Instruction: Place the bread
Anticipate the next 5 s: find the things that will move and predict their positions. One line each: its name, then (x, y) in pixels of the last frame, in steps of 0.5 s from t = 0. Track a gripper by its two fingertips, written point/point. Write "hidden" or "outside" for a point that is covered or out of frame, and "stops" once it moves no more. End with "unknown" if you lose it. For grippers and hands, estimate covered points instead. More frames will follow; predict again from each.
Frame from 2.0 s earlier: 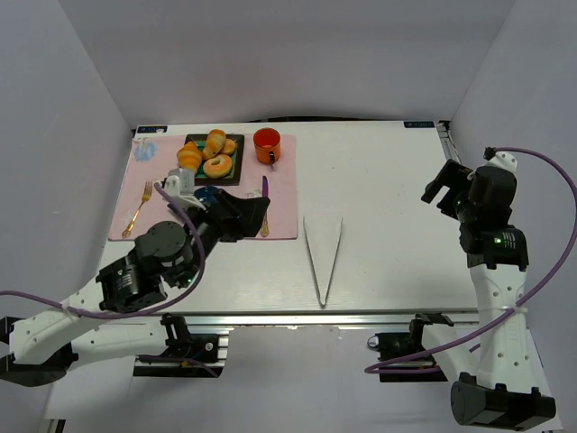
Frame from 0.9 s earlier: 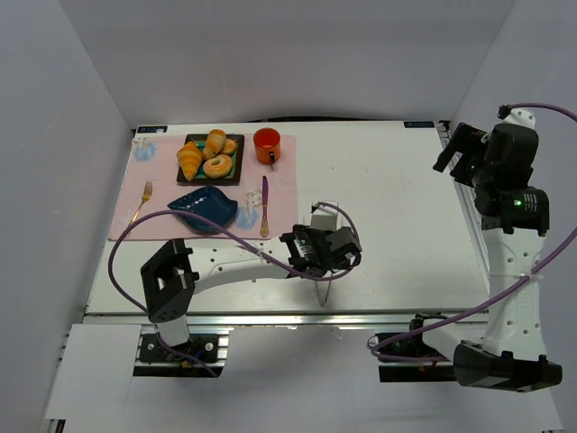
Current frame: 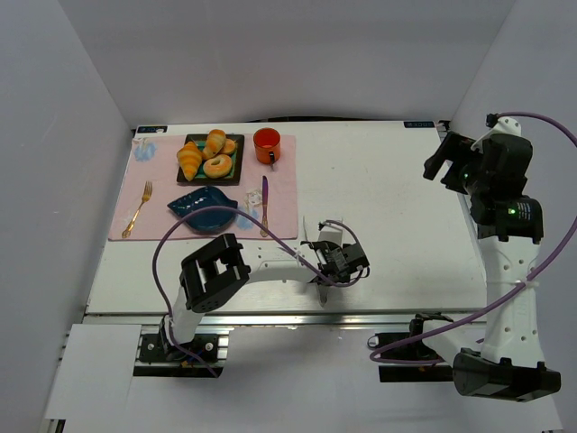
metal tongs: (323, 260) (323, 260) (323, 260) (322, 258) (321, 236) (287, 209) (232, 163) (221, 148) (224, 144) (218, 144) (221, 150)
robot's left gripper: (309, 270)/(337, 273) (310, 269)/(335, 271) (309, 267)/(333, 268) (311, 266)/(329, 267) (315, 239)/(332, 240) (280, 207)/(298, 206) (214, 166)/(233, 161) (207, 156)/(224, 154) (215, 151)/(232, 150) (210, 150)/(227, 149) (212, 159)/(229, 159)
robot's right gripper: (428, 162)/(461, 172) (425, 162)/(458, 173) (423, 163)/(456, 172) (423, 162)/(456, 172) (433, 161)/(466, 174) (433, 161)/(465, 174) (416, 166)/(446, 178) (410, 160)/(438, 170) (409, 160)/(437, 171) stops

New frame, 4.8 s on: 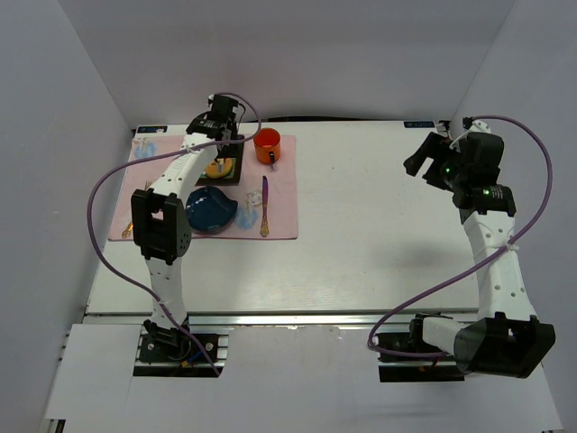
metal tongs: (221, 149) (221, 153) (219, 150) (212, 142) (211, 159) (212, 192) (215, 210) (222, 215) (224, 217) (223, 216) (229, 211)
robot's left gripper: (211, 156)/(228, 156) (214, 161)/(226, 161) (214, 156)/(222, 156) (209, 144)/(217, 144) (205, 157)/(214, 157) (202, 202)/(211, 202) (207, 218)/(215, 218) (215, 221)/(225, 221) (212, 223)/(232, 223) (211, 226)/(232, 225) (214, 218)/(232, 217)
robot's right gripper: (406, 162)/(434, 173) (405, 164)/(432, 174) (403, 167)/(430, 178) (401, 169)/(428, 180) (398, 174)/(424, 185) (395, 180)/(421, 191) (394, 185)/(419, 196) (391, 188)/(417, 199) stops

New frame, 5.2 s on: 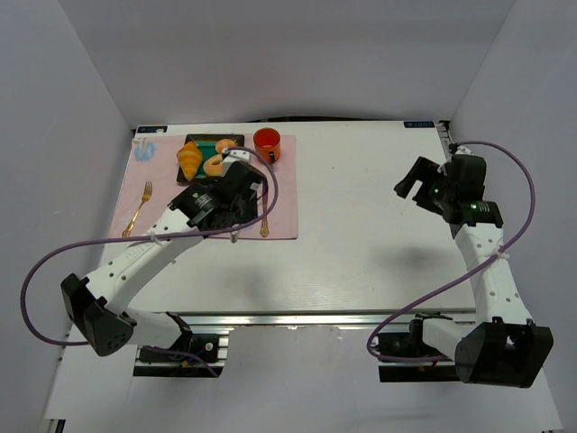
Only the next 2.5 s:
metal tongs: (235, 207) (307, 224) (323, 250) stops
robot's left gripper: (233, 211)/(251, 212) (306, 229)/(322, 231) (316, 253)/(334, 253) (309, 255)/(336, 254) (260, 222)/(295, 214) (176, 229)/(205, 213)
robot's right gripper: (397, 187)/(423, 199) (428, 141)/(456, 157) (430, 144)/(460, 159) (430, 145)/(459, 160) (417, 170)/(444, 183) (405, 188)/(431, 200)

